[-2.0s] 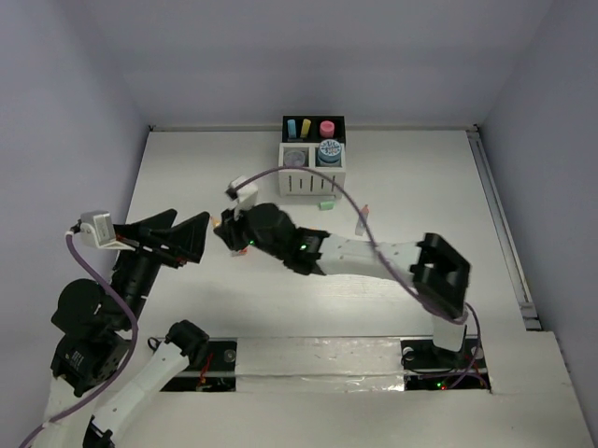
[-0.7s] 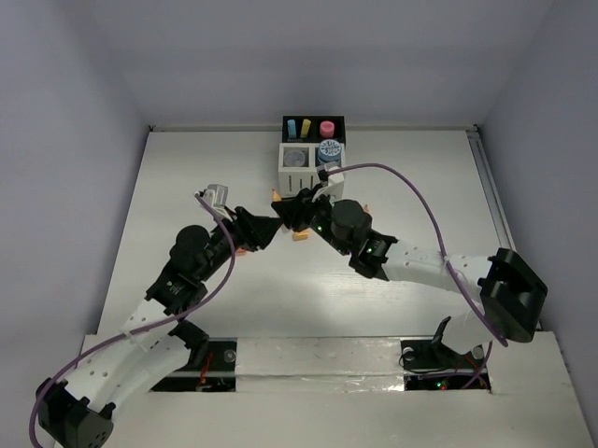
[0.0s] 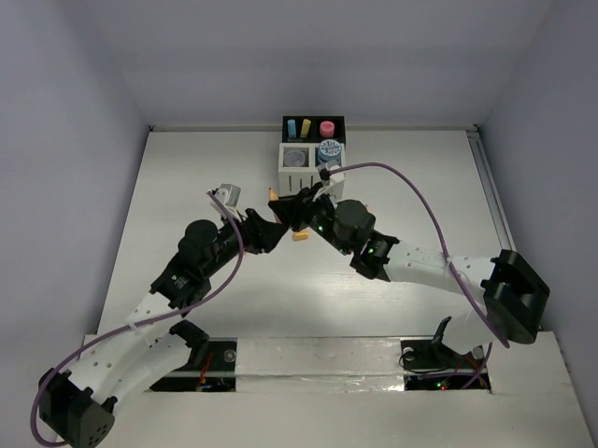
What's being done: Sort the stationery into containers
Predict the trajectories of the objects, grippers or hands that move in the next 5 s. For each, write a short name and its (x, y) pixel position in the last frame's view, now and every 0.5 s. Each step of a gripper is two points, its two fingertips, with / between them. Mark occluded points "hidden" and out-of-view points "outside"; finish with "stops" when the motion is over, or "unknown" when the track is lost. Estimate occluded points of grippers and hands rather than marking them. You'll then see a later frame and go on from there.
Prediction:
peach highlighter with yellow tip: (277, 208) (275, 207) (272, 221) (279, 241) (260, 244) (260, 244) (260, 243) (261, 243) (270, 242) (287, 237) (295, 225)
yellow-orange highlighter cap: (300, 236) (300, 236) (300, 236) (300, 236) (300, 236) hidden (300, 236) hidden hidden (304, 188) (299, 193)
robot's left gripper: (274, 223)/(286, 225) (281, 217)/(286, 218) (278, 235)/(281, 236) (289, 254)/(290, 256) (272, 253)/(273, 257) (273, 253)/(274, 256) (273, 252)/(274, 256) (273, 252)/(274, 255) (281, 254)/(282, 257) (297, 253)/(298, 254) (301, 235)/(304, 236)
robot's right gripper: (270, 200)/(276, 197) (266, 202)/(271, 200) (278, 214)/(293, 207) (320, 233)/(337, 222) (298, 235)/(310, 219) (298, 239)/(306, 220) (297, 246)/(303, 229) (295, 240)/(297, 235) (296, 205)/(301, 200) (302, 188)/(308, 186) (293, 193)/(299, 191)

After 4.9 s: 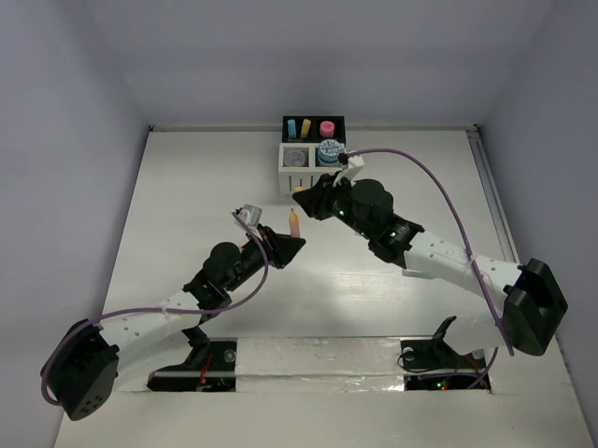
peach highlighter with yellow tip: (294, 226) (295, 223) (296, 222) (297, 221) (298, 224) (297, 233) (298, 235) (299, 235) (299, 236) (305, 230) (298, 184)
yellow-orange highlighter cap: (300, 192) (296, 194) (293, 198) (294, 202) (297, 208) (299, 217) (301, 218) (303, 218) (303, 221) (307, 216) (298, 162)
robot's left gripper: (301, 237)/(303, 238) (302, 235)/(304, 236) (302, 235)/(305, 236) (302, 232)/(305, 233) (302, 236)/(305, 237) (300, 242)/(303, 243) (300, 247)/(303, 248) (301, 248)/(304, 249) (298, 249)/(301, 250) (305, 244)/(308, 245) (281, 219)/(303, 229)
robot's right gripper: (295, 193)/(300, 191) (291, 194)/(297, 192) (289, 198)/(294, 196) (289, 203)/(294, 201) (290, 211)/(295, 209) (292, 219)/(296, 217) (294, 224)/(298, 222) (295, 226)/(299, 225) (295, 229)/(299, 229) (300, 220)/(304, 220) (295, 159)/(301, 159)

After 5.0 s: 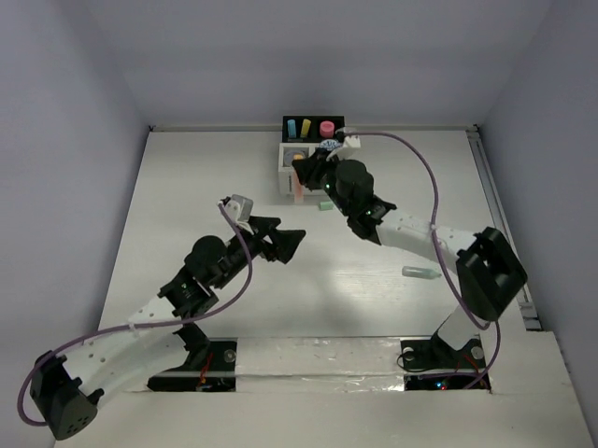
peach highlighter with yellow tip: (298, 184) (304, 119) (298, 113) (299, 122) (298, 134) stops
yellow-orange highlighter cap: (298, 162) (306, 98) (299, 93) (300, 106) (298, 125) stops
grey highlighter with orange tip: hidden (362, 220) (362, 220) (362, 220) (362, 220) (362, 220) (362, 220) (362, 220) (363, 219) (327, 222) (311, 222)
robot's left gripper: (281, 219)/(303, 229) (258, 232)/(286, 240) (258, 234)/(287, 240) (260, 234)/(289, 240) (259, 233)/(289, 240) (257, 232)/(286, 239) (263, 237)/(292, 245) (265, 240)/(293, 248) (278, 245)/(304, 253) (305, 244)/(324, 250) (308, 238)/(320, 240)
robot's right gripper: (295, 158)/(301, 158) (302, 96)/(308, 97) (294, 90)/(300, 90) (297, 106)/(303, 106) (287, 99)/(309, 95) (336, 135)/(359, 135) (366, 199)/(392, 203) (360, 212)/(374, 214) (363, 212)/(369, 213) (325, 210)/(331, 209) (305, 214)/(310, 214)

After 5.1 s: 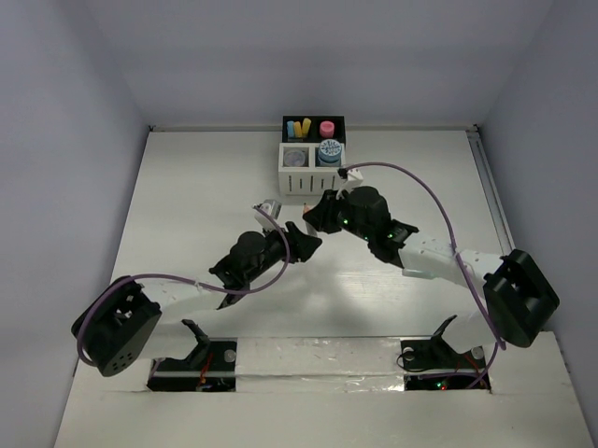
grey highlighter with orange tip: (309, 222) (307, 224) (273, 220) (230, 210) (228, 216) (228, 216) (230, 217) (233, 217) (241, 220) (260, 221) (274, 221)
orange highlighter cap: hidden hidden hidden (239, 251) (239, 251) hidden hidden (244, 249) (253, 254) (274, 237) (283, 214)
robot's left gripper: (309, 237)/(320, 239) (310, 232)/(313, 232) (275, 227)/(278, 227) (239, 218)/(242, 218) (236, 224)/(239, 225) (237, 225)/(240, 225) (238, 225)/(241, 226) (238, 225)/(241, 226) (241, 226)/(244, 226) (266, 230)/(269, 231) (293, 227)/(295, 228)
robot's right gripper: (303, 215)/(309, 214) (300, 218)/(305, 217) (291, 219)/(304, 214) (252, 251)/(267, 246) (229, 261)/(245, 258) (224, 250)/(242, 247) (226, 244)/(243, 240) (228, 243)/(240, 240) (233, 243)/(238, 242) (266, 227)/(270, 226) (297, 167)/(299, 166)

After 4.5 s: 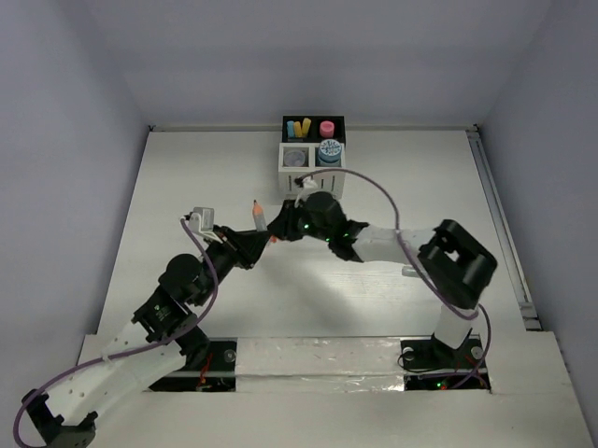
grey highlighter with orange tip: (260, 221) (274, 221) (288, 220) (296, 220) (296, 219) (293, 218) (292, 216) (296, 217) (298, 224) (298, 232) (291, 203)
orange highlighter cap: (274, 237) (283, 214) (292, 191) (298, 178) (291, 186) (290, 188) (289, 191) (294, 192) (298, 199) (299, 208) (292, 181)
robot's left gripper: (266, 230)/(269, 231) (293, 227)/(295, 228) (303, 229)/(304, 231) (301, 227)/(301, 228) (301, 226)/(302, 227) (298, 224)/(299, 225) (298, 222)/(299, 224) (301, 221)/(302, 223) (302, 229)/(302, 230) (303, 238)/(304, 239) (286, 228)/(290, 231)
robot's right gripper: (266, 227)/(270, 226) (297, 167)/(299, 166) (298, 162)/(299, 161) (298, 169)/(298, 168) (290, 178)/(290, 177) (290, 180)/(290, 178) (286, 187)/(285, 185) (292, 188)/(291, 186) (296, 198)/(295, 195) (296, 207)/(297, 204) (282, 186)/(283, 185)

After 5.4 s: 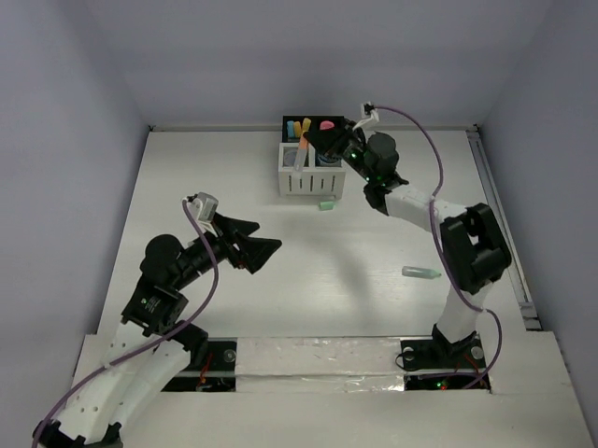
grey highlighter with orange tip: (300, 160) (297, 121) (295, 130) (293, 139) stops
orange highlighter cap: (304, 142) (302, 104) (297, 119) (292, 134) stops
robot's left gripper: (260, 224)/(281, 240) (244, 225)/(271, 238) (243, 226)/(270, 238) (242, 225)/(270, 237) (246, 224)/(270, 239) (240, 227)/(263, 248) (235, 232)/(259, 254) (235, 232)/(259, 254) (250, 235)/(271, 252) (250, 232)/(270, 250) (248, 235)/(267, 254)
robot's right gripper: (304, 134)/(307, 134) (305, 92)/(309, 92) (308, 97)/(312, 97) (299, 107)/(318, 104) (355, 152)/(373, 154) (397, 226)/(424, 243) (415, 256)/(437, 279) (410, 251)/(423, 264) (399, 238)/(417, 254) (400, 257)/(425, 270) (411, 263)/(419, 267)

